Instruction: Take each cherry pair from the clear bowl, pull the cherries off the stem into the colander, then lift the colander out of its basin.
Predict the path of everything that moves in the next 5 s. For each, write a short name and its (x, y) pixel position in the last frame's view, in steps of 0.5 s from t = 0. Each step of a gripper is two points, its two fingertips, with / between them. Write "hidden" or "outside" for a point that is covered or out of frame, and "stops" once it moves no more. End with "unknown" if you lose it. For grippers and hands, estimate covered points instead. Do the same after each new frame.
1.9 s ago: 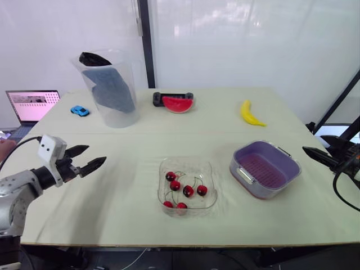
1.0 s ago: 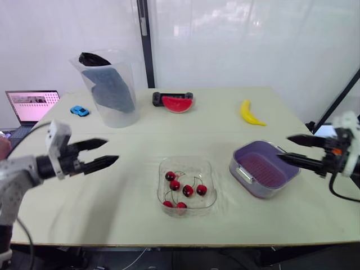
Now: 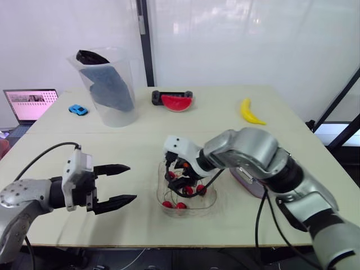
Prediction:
red cherry: (174, 185) (173, 186) (172, 184) (171, 162) (167, 152) (171, 154) (173, 158) (172, 157) (172, 156) (175, 150) (180, 148)
red cherry: (170, 176) (168, 176) (166, 176) (161, 155) (155, 153) (160, 159) (162, 163) (160, 162) (160, 160) (163, 155) (167, 154)
green forked cherry stem: (179, 174) hidden hidden (167, 141) (159, 142) (162, 148) (164, 151) (162, 151) (162, 149) (163, 144) (167, 142)
green forked cherry stem: hidden hidden hidden (193, 181) hidden hidden hidden hidden hidden (202, 181) (202, 181)
left gripper: (130, 168)/(137, 196) (129, 165)/(136, 194) (130, 167)/(136, 195) (131, 141)/(140, 162) (147, 131)/(155, 148) (161, 135)/(168, 152) (167, 142)/(171, 150) (169, 146)/(169, 148) (170, 144)/(170, 147) (172, 139)/(172, 141) (176, 136)/(176, 138)
right gripper: (168, 163)/(168, 186) (172, 176)/(169, 188) (173, 180)/(170, 187) (173, 158)/(172, 165) (167, 148)/(167, 153) (172, 150)/(171, 155) (173, 153)/(173, 159) (172, 153)/(173, 159) (175, 147)/(181, 162) (190, 124)/(189, 158) (187, 131)/(186, 155)

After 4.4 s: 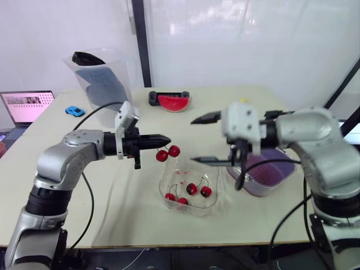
red cherry: (174, 151) (179, 149) (184, 147) (189, 146) (200, 148) (229, 148) (267, 159) (265, 162) (267, 162) hidden hidden
red cherry: (162, 156) (166, 154) (170, 153) (175, 152) (179, 153) (179, 150) (179, 148) (181, 145) (184, 144) (184, 145) (187, 151)
green forked cherry stem: (163, 145) (166, 143) (170, 141) (174, 140) (178, 142) (180, 140) (180, 139) (182, 135) stops
left gripper: (171, 140)/(171, 141) (175, 137)/(175, 139) (179, 134)/(179, 136) (183, 133)/(183, 135) (185, 134)/(185, 137) (185, 132)/(185, 134) (185, 130)/(185, 132) (186, 126)/(186, 129) (189, 124)/(189, 127) stops
right gripper: (190, 123)/(190, 159) (188, 130)/(186, 155) (185, 136)/(183, 152) (185, 142)/(182, 151) (195, 144)/(192, 153) (225, 144)/(221, 152) (265, 151)/(258, 160) (238, 137)/(230, 156) (189, 139)/(184, 157) (180, 140)/(175, 151) (183, 146)/(178, 156)

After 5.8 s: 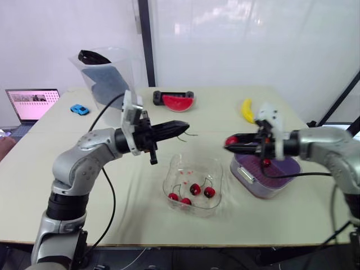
red cherry: (265, 162) (264, 162) (260, 161) (260, 161) (259, 159) (257, 158) (255, 157) (253, 157) hidden hidden hidden
red cherry: (232, 142) (263, 164) (264, 182) (269, 185) (268, 185) (266, 184) (263, 182) (263, 182) (262, 180) (261, 180) hidden
green forked cherry stem: (184, 134) (178, 141) (164, 146) (120, 186) (113, 198) (113, 200) stops
left gripper: (189, 124)/(189, 127) (183, 132)/(183, 134) (169, 137)/(169, 140) (125, 177)/(125, 179) (103, 181)/(112, 185) (111, 162)/(123, 172) (142, 134)/(149, 153) (146, 140)/(151, 164) (150, 151)/(154, 178) (154, 153)/(158, 180) (154, 152)/(160, 179)
right gripper: (228, 137)/(223, 147) (261, 159)/(256, 169) (238, 116)/(233, 138) (195, 133)/(196, 161) (198, 130)/(198, 158) (220, 132)/(218, 157) (256, 139)/(251, 160) (225, 143)/(220, 169) (201, 163)/(194, 186) (199, 174)/(192, 193) (196, 181)/(189, 193)

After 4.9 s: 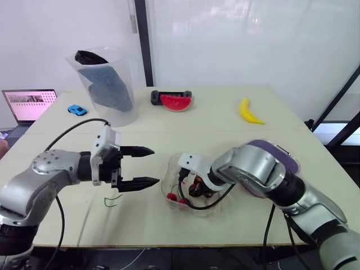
red cherry: (208, 192) (207, 192) (204, 190) (198, 187) (191, 183) (191, 182) (191, 184) (190, 174) (188, 165) (187, 155) (186, 144)
red cherry: (193, 190) (192, 186) (190, 182) (186, 183) (181, 183) (178, 183) (177, 183) (176, 175) (175, 166) (173, 158) (172, 149)
green forked cherry stem: hidden hidden hidden hidden hidden hidden (187, 173) (184, 164) (182, 155) (181, 145) (180, 134)
left gripper: (155, 152)/(160, 180) (154, 151)/(159, 178) (154, 151)/(159, 178) (156, 152)/(161, 178) (157, 153)/(162, 179) (157, 152)/(163, 179) (156, 150)/(160, 177) (156, 147)/(161, 173) (155, 143)/(161, 168) (161, 134)/(169, 156) (169, 122)/(178, 142)
right gripper: (196, 181)/(190, 193) (193, 182)/(187, 192) (189, 182)/(183, 192) (187, 182)/(182, 191) (184, 181)/(180, 190) (187, 178)/(180, 191) (197, 175)/(191, 190) (193, 168)/(189, 180) (190, 161)/(187, 170) (189, 150)/(186, 159) (188, 138)/(186, 148)

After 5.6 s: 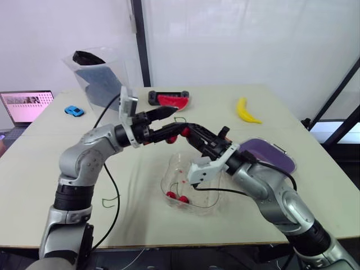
red cherry: (184, 131) (183, 131) (183, 129) (184, 130) (187, 132) (190, 133) (227, 137) (258, 146) (259, 167) (253, 170) (255, 170)
green forked cherry stem: (179, 121) (178, 121) (178, 120) (181, 120) (184, 121) (187, 123) (186, 124) (185, 127) (182, 128) (183, 125) (184, 124)
left gripper: (178, 109)/(188, 124) (183, 113)/(186, 117) (184, 113)/(185, 114) (186, 113)/(187, 115) (189, 114)/(190, 116) (192, 115)/(193, 117) (191, 117)/(192, 119) (189, 119)/(190, 121) (187, 121)/(187, 123) (188, 117)/(188, 119) (188, 116)/(190, 118)
right gripper: (187, 124)/(185, 135) (186, 123)/(184, 138) (207, 124)/(195, 142) (206, 126)/(193, 140) (197, 127)/(188, 138) (188, 128)/(182, 137) (224, 132)/(219, 141) (256, 142)/(252, 151) (255, 148)/(250, 161) (225, 128)/(218, 148) (175, 129)/(166, 147)

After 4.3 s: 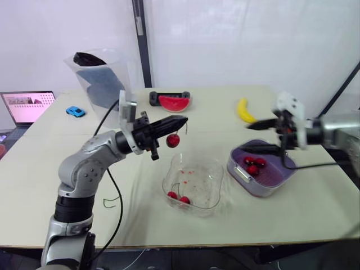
red cherry: (249, 161) (251, 161) (252, 162) hidden hidden (257, 163) (258, 164) (261, 167) stops
red cherry: (260, 163) (261, 164) (262, 165) hidden hidden (255, 170) (254, 170) (252, 170) (251, 169) stops
red cherry: (253, 170) (255, 170) (255, 171) hidden hidden (265, 174) (267, 173) (264, 177) (263, 177) (259, 175) (260, 175)
red cherry: (173, 141) (174, 139) (175, 138) (179, 148) (187, 164) (226, 142) (269, 163) stops
green forked cherry stem: (183, 125) (184, 125) (184, 124) (185, 125) (185, 125) (183, 126) (173, 137) (162, 141) (111, 173) (101, 200) (101, 199)
left gripper: (187, 118)/(188, 120) (188, 116)/(189, 119) (188, 116)/(190, 118) (189, 115)/(190, 118) (190, 115)/(191, 117) (188, 116)/(190, 118) (178, 129)/(179, 130) (167, 133)/(168, 135) (119, 165)/(119, 167) (107, 194)/(107, 195) (93, 170)/(107, 179)
right gripper: (245, 127)/(238, 148) (195, 128)/(187, 147) (174, 131)/(166, 143) (177, 142)/(171, 151) (184, 159)/(180, 168) (224, 137)/(219, 146) (272, 152)/(265, 165) (248, 116)/(243, 136) (204, 128)/(210, 153) (198, 132)/(201, 155) (202, 133)/(204, 154)

